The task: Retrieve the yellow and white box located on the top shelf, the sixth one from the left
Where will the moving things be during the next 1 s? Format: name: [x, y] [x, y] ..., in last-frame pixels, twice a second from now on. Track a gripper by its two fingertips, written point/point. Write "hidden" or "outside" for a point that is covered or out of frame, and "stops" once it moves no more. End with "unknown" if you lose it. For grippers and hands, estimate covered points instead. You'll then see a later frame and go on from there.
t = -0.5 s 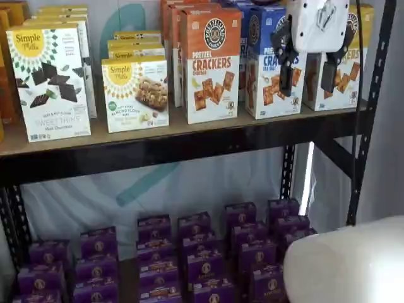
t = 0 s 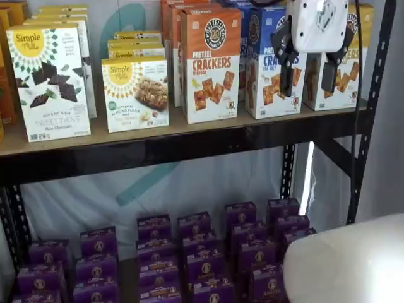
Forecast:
robot gripper: [286, 95]/[328, 91] [296, 85]/[335, 77] [311, 63]/[347, 58]

